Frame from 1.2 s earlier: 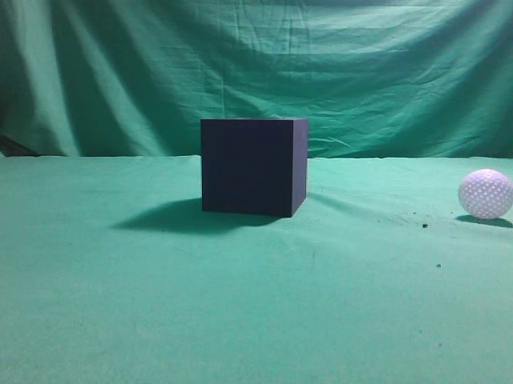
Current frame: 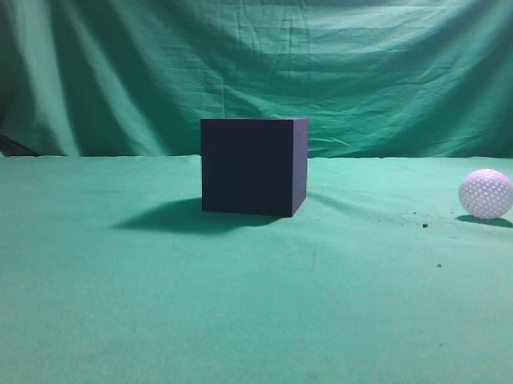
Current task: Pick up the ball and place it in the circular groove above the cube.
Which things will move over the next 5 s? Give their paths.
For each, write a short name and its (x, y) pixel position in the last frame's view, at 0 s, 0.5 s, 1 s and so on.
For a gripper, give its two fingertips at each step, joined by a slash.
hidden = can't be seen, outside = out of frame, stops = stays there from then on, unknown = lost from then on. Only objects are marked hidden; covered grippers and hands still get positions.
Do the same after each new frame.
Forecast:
white dimpled ball: (486, 194) (486, 194) (486, 194) (486, 194) (486, 194) (480, 174) (428, 111) (296, 44) (264, 100) (258, 118) (258, 118)
robot's right gripper: outside outside outside outside (483, 174)/outside (467, 211)/(510, 208) (411, 109)/(439, 109) (259, 55)/(287, 61) (246, 108)/(273, 111) (232, 59)/(267, 65) outside

